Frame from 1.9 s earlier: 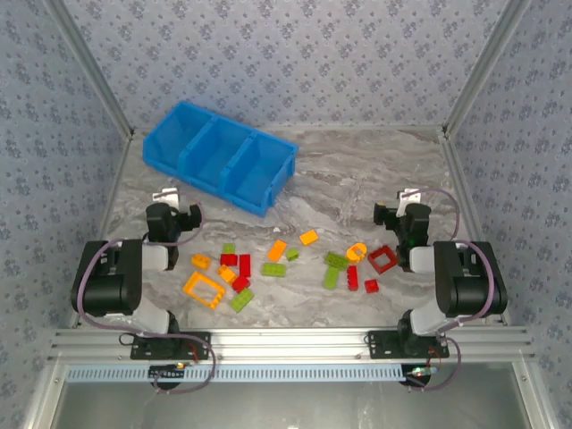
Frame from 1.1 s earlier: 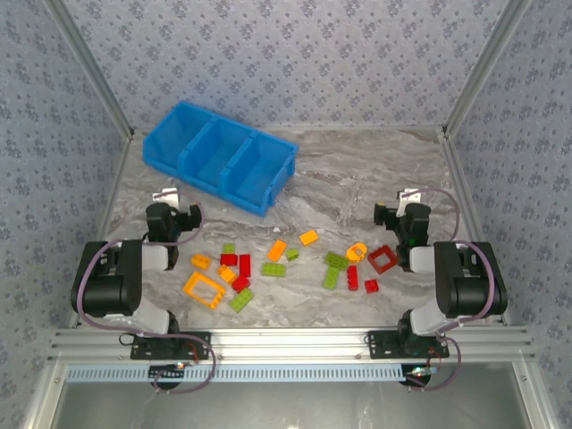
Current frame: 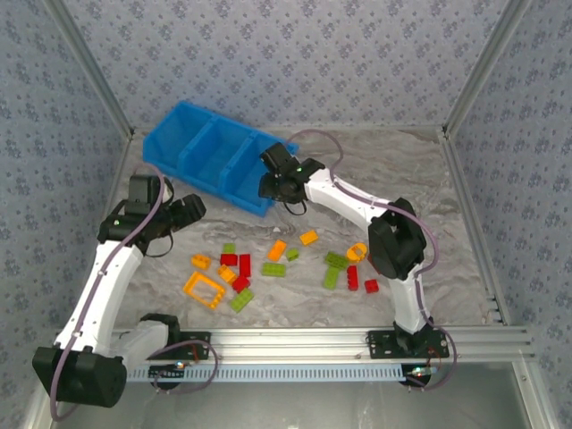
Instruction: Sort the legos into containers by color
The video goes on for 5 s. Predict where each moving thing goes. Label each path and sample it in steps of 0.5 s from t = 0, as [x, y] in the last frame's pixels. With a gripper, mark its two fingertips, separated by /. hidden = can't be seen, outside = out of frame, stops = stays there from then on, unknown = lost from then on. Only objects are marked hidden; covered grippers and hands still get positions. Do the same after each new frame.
blue three-compartment bin: [222, 157] [225, 159] [229, 160] [262, 169] [289, 176] stops
orange window frame lego: [204, 290] [204, 290] [204, 290] [204, 290] [204, 290] [204, 290] [203, 290] [199, 289] [199, 265] [235, 187] [234, 181]
robot's left gripper: [175, 220]/[199, 208] [187, 227]/[210, 215] [192, 228]/[214, 217] [193, 230]/[215, 218] [196, 236]/[216, 225] [202, 279]/[219, 269] [207, 281]/[213, 275] [207, 282]/[208, 281] [198, 255]/[199, 255] [245, 180]/[245, 180] [246, 176]/[246, 176]
robot's right gripper: [266, 191]/[283, 194] [266, 193]/[275, 195] [294, 181]/[298, 182] [354, 192]/[357, 192] [360, 190]/[375, 190] [296, 236]/[313, 224] [274, 287]/[285, 269] [269, 285]/[280, 269] [267, 272]/[279, 257] [264, 218]/[283, 206] [253, 205]/[275, 194]

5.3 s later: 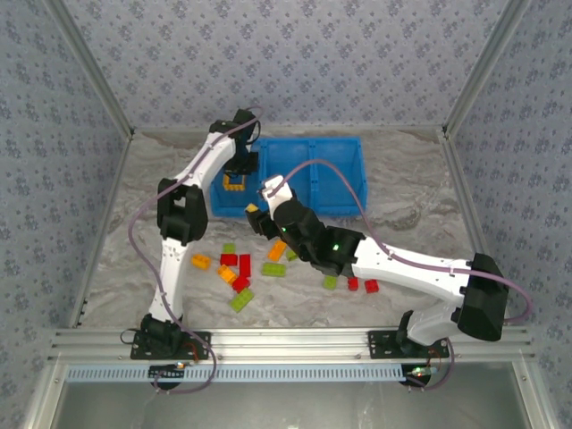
red square frame lego: hidden hidden hidden [382, 259] [382, 259] [382, 258] [360, 202] [335, 172] [328, 172] [330, 175] [331, 175]
robot's left gripper: [244, 174]/[244, 174] [239, 176]/[245, 176] [236, 160]/[252, 160] [287, 243]/[305, 252] [292, 252]/[310, 260] [292, 252]/[310, 260] [288, 225]/[308, 232] [289, 201]/[310, 205] [287, 203]/[308, 208] [287, 206]/[308, 210] [284, 214]/[304, 217]
robot's right gripper: [252, 205]/[275, 194] [266, 213]/[289, 203] [344, 214]/[360, 219] [391, 260]/[402, 272] [388, 258]/[395, 268] [388, 261]/[389, 263] [367, 203]/[368, 203] [333, 160]/[333, 161] [326, 164]/[327, 164] [326, 165]/[334, 167] [335, 150]/[345, 152]

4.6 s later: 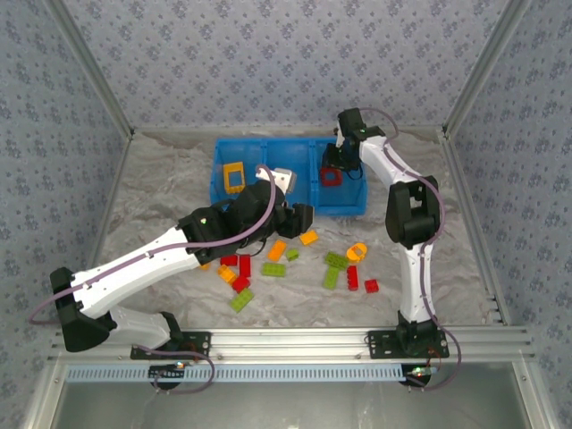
long green lego brick: [241, 299] [241, 299] hidden hidden hidden hidden [289, 189] [290, 180] [296, 189] stops
robot's left gripper: [287, 206]/[308, 210] [278, 221]/[299, 224] [233, 286]/[254, 288] [227, 302]/[249, 309] [235, 301]/[250, 307] [257, 277]/[266, 280] [282, 200]/[291, 200] [287, 182]/[296, 181] [290, 190]/[301, 187] [286, 185]/[301, 182] [283, 203]/[305, 203]
robot's right gripper: [326, 164]/[334, 166] [332, 152]/[346, 153] [282, 281]/[299, 266] [269, 322]/[280, 297] [272, 318]/[284, 294] [284, 286]/[302, 265] [306, 221]/[334, 211] [302, 215]/[330, 207] [300, 212]/[329, 205] [306, 210]/[335, 206] [345, 243]/[371, 245]

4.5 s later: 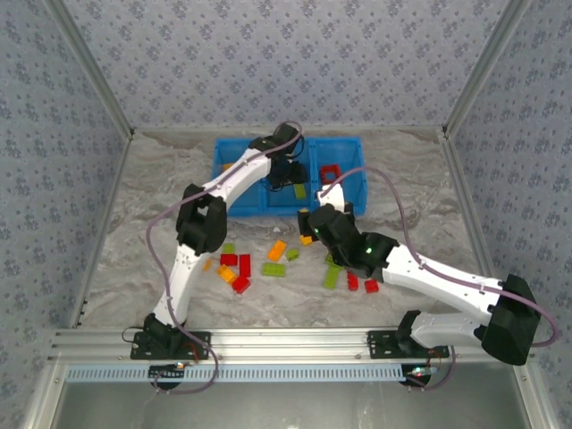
long red lego brick: [352, 278] [353, 278] [354, 279] [355, 279] [345, 249] [335, 218] [327, 194] stops
rounded orange lego brick: [201, 261] [201, 261] [201, 261] [201, 261] hidden hidden hidden [201, 261] [200, 264] [211, 236] [225, 204]
robot's left gripper: [286, 184]/[301, 181] [283, 205]/[305, 205] [279, 278]/[299, 285] [281, 276]/[301, 283] [289, 245]/[311, 250] [294, 237]/[317, 242] [275, 238]/[299, 240] [190, 269]/[209, 251] [195, 272]/[204, 257] [201, 253]/[208, 245] [227, 195]/[236, 190]
robot's right gripper: [306, 210]/[335, 206] [346, 244]/[372, 246] [348, 270]/[366, 272] [353, 274]/[360, 275] [335, 190]/[342, 192] [324, 186]/[331, 187] [325, 182]/[338, 185] [263, 257]/[278, 243] [240, 290]/[251, 270] [240, 282]/[253, 262] [254, 242]/[274, 227]

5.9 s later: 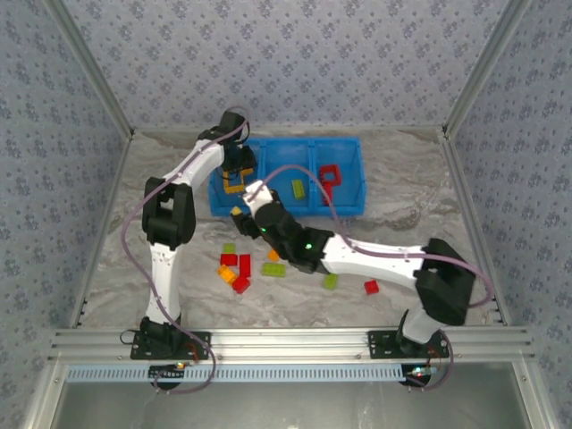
rounded orange lego brick: [245, 169] [249, 177] hidden [251, 181] stops
small red lego brick: [371, 286] [371, 286] [371, 286] [371, 286] [371, 286] [371, 286] [370, 283] hidden [336, 193] [335, 199] [335, 199]
robot's left gripper: [242, 168]/[250, 165] [240, 171]/[253, 166] [231, 162]/[247, 157] [270, 240]/[289, 247] [287, 274]/[304, 286] [290, 272]/[307, 284] [289, 269]/[306, 280] [278, 242]/[299, 248] [276, 241]/[298, 247] [265, 244]/[287, 248] [204, 276]/[224, 264]
robot's right gripper: [238, 208]/[261, 195] [224, 205]/[246, 192] [265, 206]/[289, 197] [352, 247]/[376, 255] [368, 270]/[385, 287] [366, 278]/[377, 294] [370, 279]/[373, 284] [339, 195]/[345, 198] [336, 193]/[342, 195] [331, 186]/[347, 190] [274, 255]/[293, 239]

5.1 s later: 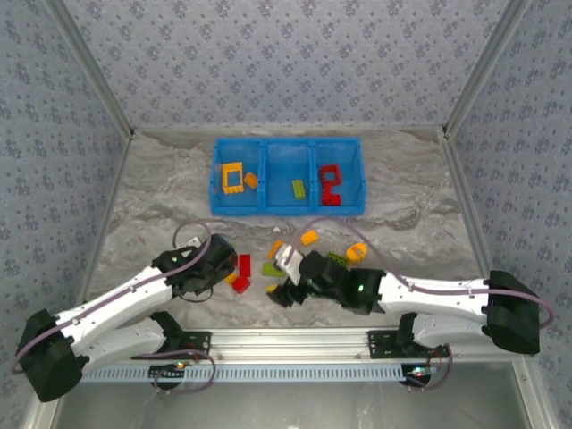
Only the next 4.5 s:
rectangular orange lego brick: [227, 274] hidden hidden hidden [241, 189] [245, 194] [248, 198] stops
robot's left gripper: [205, 279]/[224, 266] [217, 285]/[233, 270] [222, 282]/[230, 275] [220, 239]/[227, 234] [239, 188]/[246, 185] [243, 197]/[252, 193] [237, 185]/[250, 180] [226, 190]/[244, 185] [204, 250]/[222, 246] [177, 272]/[195, 265]
robot's right gripper: [269, 285]/[284, 264] [256, 306]/[268, 281] [255, 307]/[267, 282] [253, 284]/[269, 261] [260, 238]/[283, 220] [264, 231]/[287, 216] [267, 232]/[290, 217] [278, 226]/[302, 213] [244, 251]/[267, 236] [233, 290]/[257, 271]

